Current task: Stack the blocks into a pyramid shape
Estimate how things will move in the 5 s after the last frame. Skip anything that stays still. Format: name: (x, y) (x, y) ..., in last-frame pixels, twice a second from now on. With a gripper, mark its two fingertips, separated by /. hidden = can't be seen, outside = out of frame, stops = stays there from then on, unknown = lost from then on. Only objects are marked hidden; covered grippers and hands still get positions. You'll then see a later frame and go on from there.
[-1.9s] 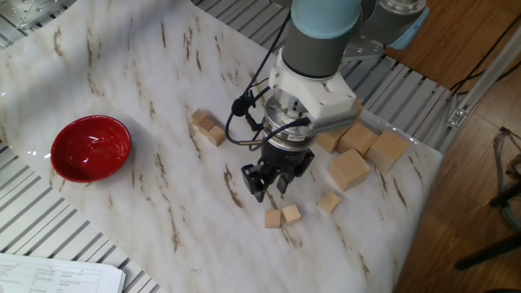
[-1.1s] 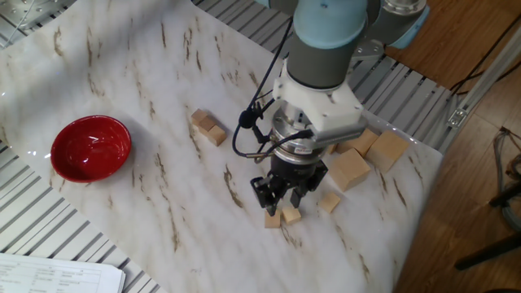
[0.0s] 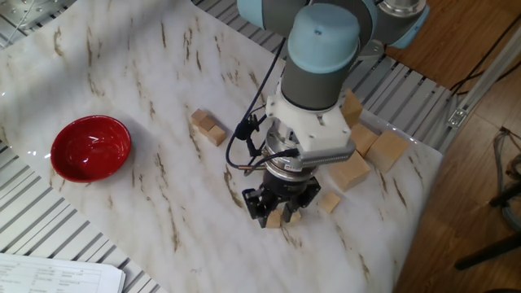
small pale wooden cube: (291, 214) (291, 214) (291, 214) hidden hidden hidden hidden (286, 208) (287, 206) (289, 204) (288, 202)
gripper: (288, 218)/(265, 223) (297, 219)/(273, 223) (306, 223)/(282, 227) (312, 232)/(290, 236) (309, 236)/(289, 239) (304, 232)/(285, 235) (298, 222)/(279, 226) (297, 215)/(277, 220) (302, 215)/(283, 219) (299, 213)/(287, 216) (298, 212)/(286, 214)

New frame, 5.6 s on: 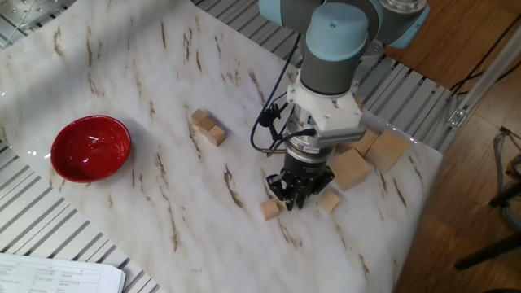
gripper: (302, 205)/(290, 207) (302, 202)/(291, 204) (302, 199)/(290, 201) (304, 191)/(292, 193) (304, 186)/(292, 189) (298, 193)/(286, 196) (291, 205)/(278, 208) (301, 196)/(288, 199) (301, 194)/(284, 198) (299, 201)/(281, 201) (298, 200)/(276, 199)

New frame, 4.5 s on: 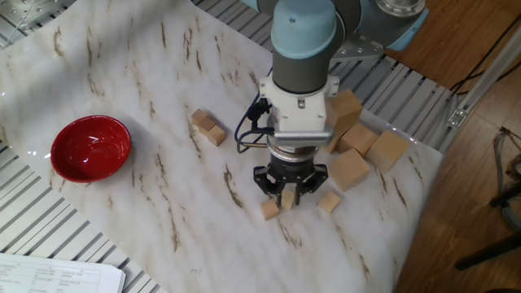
gripper: (300, 201)/(281, 201) (298, 200)/(276, 199) (296, 194)/(277, 192) (302, 196)/(283, 192) (301, 198)/(282, 193) (298, 198)/(280, 194) (297, 201)/(280, 196) (296, 203)/(279, 199) (294, 203)/(280, 199) (291, 202)/(284, 200) (285, 199)/(285, 199)

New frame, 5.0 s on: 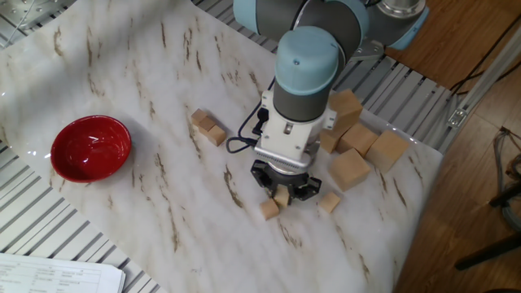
small pale wooden cube: (282, 196) (281, 192) (280, 187) (283, 179) (289, 171) (295, 164) (290, 168) (280, 178) (271, 180) (256, 173) (233, 160)
gripper: (285, 199)/(285, 199) (281, 194)/(281, 194) (282, 189)/(282, 189) (285, 180)/(285, 180) (293, 166)/(293, 166) (296, 165)/(296, 165) (290, 170)/(290, 170) (280, 181)/(279, 181) (275, 180)/(274, 180) (256, 173)/(255, 173) (231, 160)/(231, 160)

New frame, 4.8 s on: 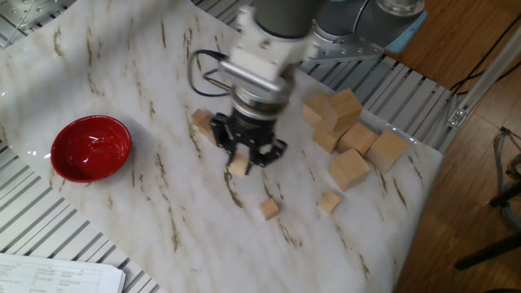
small pale wooden cube: (239, 166) (224, 152) (211, 139) (202, 133) (201, 143) (203, 150) (214, 134) (220, 123) stops
gripper: (242, 167)/(241, 167) (224, 153)/(224, 153) (212, 139)/(211, 139) (203, 132)/(202, 132) (193, 143)/(192, 143) (203, 150)/(202, 150) (218, 136)/(217, 136) (222, 123)/(222, 124) (222, 120)/(222, 121) (220, 123)/(220, 123) (217, 124)/(217, 124)

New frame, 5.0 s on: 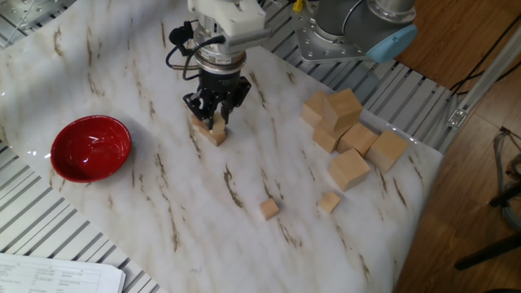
small pale wooden cube: (217, 123) (217, 123) (208, 120) (204, 116) (200, 112) (201, 110) (205, 109) (209, 107) (211, 103) (211, 101) (211, 98)
gripper: (217, 124)/(217, 124) (218, 124)/(217, 124) (209, 120)/(208, 120) (201, 116)/(200, 116) (197, 113)/(197, 113) (201, 111)/(201, 111) (205, 110)/(205, 110) (210, 108)/(210, 108) (216, 106)/(216, 106) (215, 101)/(215, 101) (214, 100)/(213, 100)

